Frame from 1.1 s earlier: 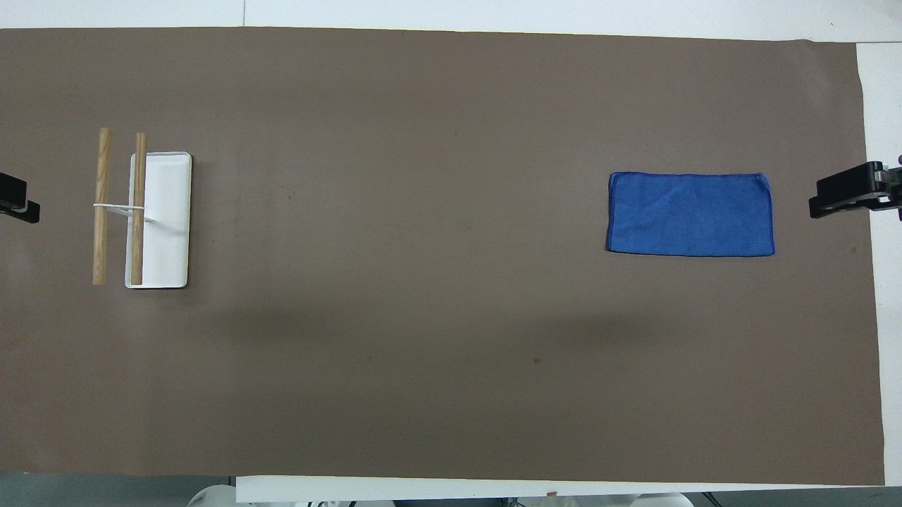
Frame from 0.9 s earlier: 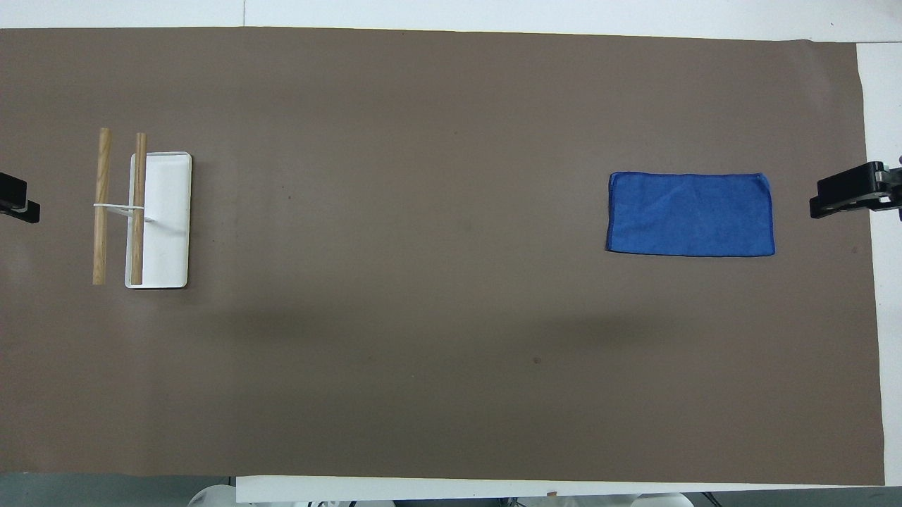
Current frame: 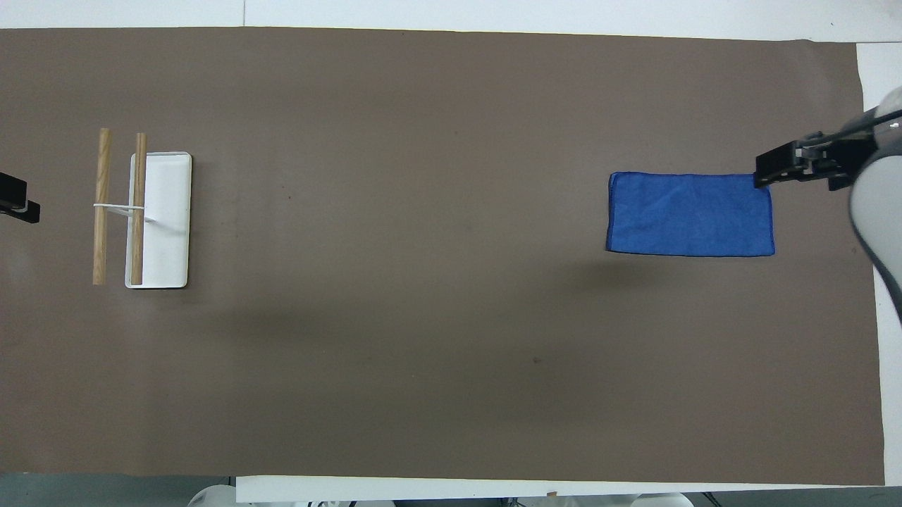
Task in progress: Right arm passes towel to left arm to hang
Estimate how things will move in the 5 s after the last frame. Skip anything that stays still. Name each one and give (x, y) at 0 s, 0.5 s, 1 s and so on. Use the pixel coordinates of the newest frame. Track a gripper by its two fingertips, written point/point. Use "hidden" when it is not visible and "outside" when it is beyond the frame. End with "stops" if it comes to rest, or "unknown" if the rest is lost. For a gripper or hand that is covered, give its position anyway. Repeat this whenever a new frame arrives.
blue towel: (691, 214) (691, 214) (691, 214) (690, 214) (687, 213) (671, 206) (642, 197) (531, 200) (432, 216) (392, 221) (373, 226)
robot's left gripper: (30, 214)/outside (30, 214)/outside (30, 214)/outside (30, 214)/outside (30, 214)/outside (30, 214)/outside (30, 214)/outside (52, 203)/outside (192, 183)/(133, 229) (304, 161)/(271, 226) (333, 178)/(315, 225)
robot's right gripper: (831, 184)/(760, 182) (728, 210)/(677, 211) (718, 216)/(673, 218) (710, 220)/(670, 223) (697, 222)/(680, 223) (692, 223)/(687, 223) (656, 191)/(651, 191) (547, 185)/(544, 182) (459, 182)/(457, 176) (420, 191)/(419, 185) (391, 200)/(389, 193)

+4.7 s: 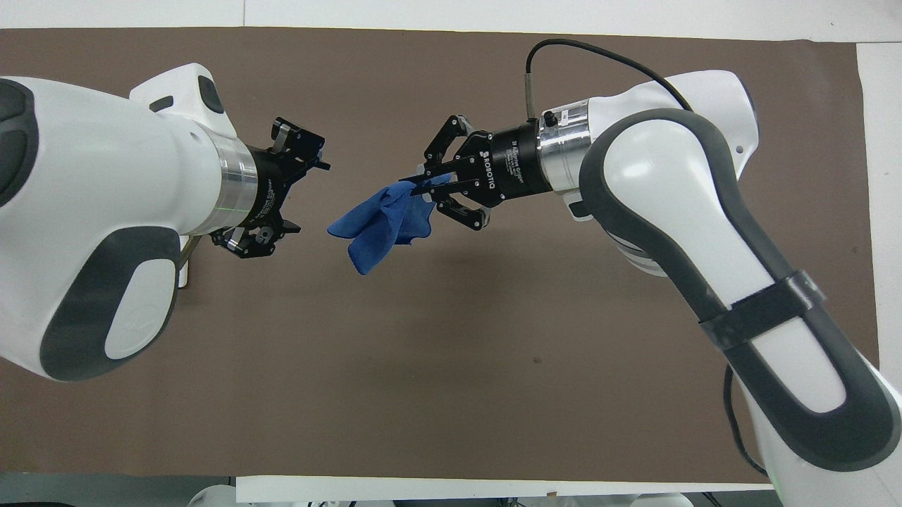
blue towel: (382, 223) (368, 228) (368, 227) (365, 228) (362, 227) (362, 226) (351, 221) (271, 219) (197, 215) (146, 208) (108, 203)
robot's left gripper: (319, 161)/(292, 221) (336, 187)/(320, 234) (330, 201)/(318, 242) (328, 209)/(319, 240) (325, 214)/(319, 237) (321, 227)/(321, 228) (304, 203)/(304, 204) (239, 189)/(239, 190) (117, 177)/(116, 178) (23, 172)/(22, 173) outside
robot's right gripper: (407, 192)/(405, 186) (392, 199)/(390, 193) (392, 199)/(390, 193) (387, 201)/(385, 195) (385, 199)/(384, 192) (385, 199)/(383, 192) (393, 209)/(385, 183) (542, 218)/(493, 183) (760, 192)/(690, 185) (896, 190)/(804, 191) outside/(813, 204)

